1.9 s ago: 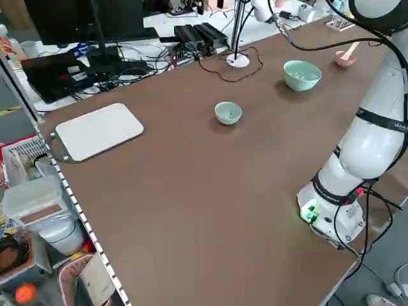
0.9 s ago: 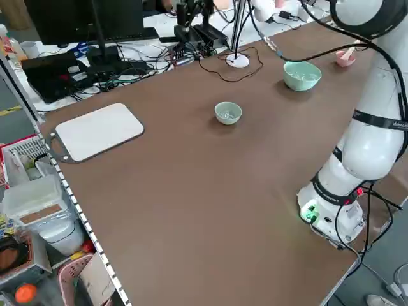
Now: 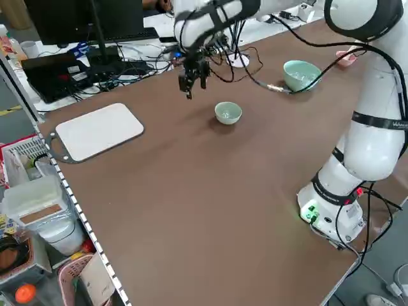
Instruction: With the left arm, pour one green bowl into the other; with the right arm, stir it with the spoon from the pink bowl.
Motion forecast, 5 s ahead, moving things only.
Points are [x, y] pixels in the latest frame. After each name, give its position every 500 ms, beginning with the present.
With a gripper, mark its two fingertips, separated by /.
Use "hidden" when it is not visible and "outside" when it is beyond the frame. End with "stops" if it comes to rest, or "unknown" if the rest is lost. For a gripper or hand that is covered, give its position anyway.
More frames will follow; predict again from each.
small green bowl: [228, 113] [228, 113] [228, 113] [228, 113] [228, 113] [228, 107] [236, 78] [243, 48] [259, 44] [275, 40] [278, 42]
left gripper: [189, 99]/[204, 89] [197, 106]/[211, 97] [205, 113]/[218, 105] [212, 120]/[224, 113] [214, 120]/[221, 116] [218, 113]/[220, 111] [226, 83]/[227, 81] [233, 54]/[235, 52] [253, 48]/[255, 46] [273, 42]/[275, 40] [278, 44]/[280, 42]

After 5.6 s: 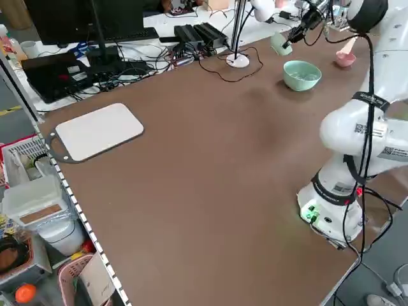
small green bowl: [280, 44] [285, 47] [290, 47] [294, 42] [293, 51] [290, 45] [288, 36] [285, 27] [266, 40] [246, 52] [232, 63]
wooden spoon: [349, 45] hidden hidden hidden [353, 32] [353, 32] [353, 31] [353, 31] [345, 29] [337, 27] [326, 33]
left gripper: [284, 47]/[285, 45] [289, 51]/[290, 49] [294, 53]/[295, 50] [297, 48]/[298, 46] [295, 57]/[297, 54] [293, 52]/[295, 49] [291, 43]/[292, 41] [289, 35]/[290, 32] [269, 45]/[270, 42] [249, 55]/[250, 52] [233, 67]/[234, 63]
right gripper: [354, 36]/[358, 38] [356, 30]/[359, 32] [358, 26]/[361, 28] [358, 23]/[361, 25] [358, 22]/[361, 24] [357, 22]/[361, 24] [357, 21]/[360, 23] [357, 20]/[360, 22] [348, 18]/[352, 20] [339, 17]/[343, 18] [329, 22]/[333, 23]

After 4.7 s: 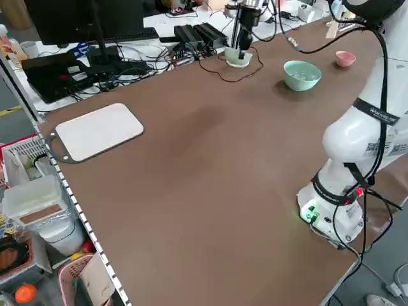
small green bowl: [238, 57] [228, 66] [225, 85] [222, 104] [222, 107] [221, 109] stops
wooden spoon: [334, 27] [321, 38] [316, 47] [310, 57] [310, 60] [310, 63] [307, 65] [302, 66] [299, 64] [302, 64] [304, 65]
left gripper: [241, 59]/[242, 56] [228, 71]/[228, 68] [224, 91]/[224, 88] [220, 110]/[221, 107] [215, 101]/[217, 95] [209, 92]/[214, 84] [203, 68]/[209, 58] [195, 33]/[204, 22] outside outside outside
right gripper: [336, 16]/[340, 17] [324, 26]/[328, 27] [319, 35]/[323, 36] [315, 44]/[319, 45] [314, 47]/[318, 48] [314, 50]/[317, 52] [311, 52]/[314, 53] [306, 53]/[309, 54] [304, 51]/[307, 52] [306, 51]/[309, 53] [308, 53]/[311, 55]

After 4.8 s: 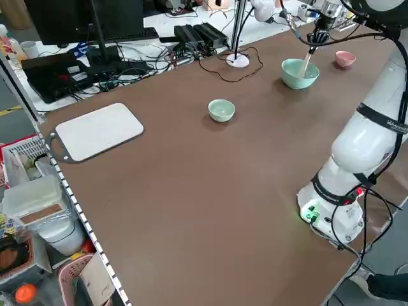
wooden spoon: [305, 65] [304, 65] [302, 63] [301, 61] [307, 55] [316, 45] [325, 35] [334, 28] [345, 30] [355, 31] [356, 37]
right gripper: [309, 53]/[312, 54] [307, 54]/[310, 55] [306, 51]/[309, 52] [307, 46]/[310, 47] [314, 35]/[317, 37] [322, 27]/[326, 28] [331, 18]/[334, 20] [339, 12]/[342, 13] [349, 15]/[352, 16] [358, 17]/[361, 18] [362, 21]/[365, 22]

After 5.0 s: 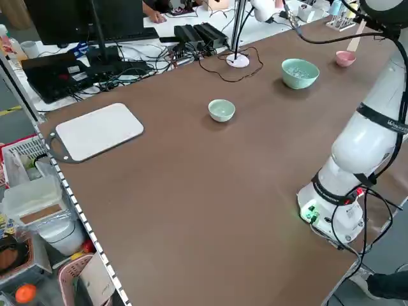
wooden spoon: [356, 37] [356, 36] [355, 38] [350, 45] [349, 47] [349, 48] stops
right gripper: [362, 21]/[365, 22] [364, 22]/[368, 24] [365, 25]/[368, 27] [361, 33]/[364, 35] [360, 36]/[362, 38] [359, 38]/[361, 40] [358, 39]/[361, 41] [358, 39]/[361, 42] [357, 39]/[361, 43] [356, 36]/[363, 42] outside

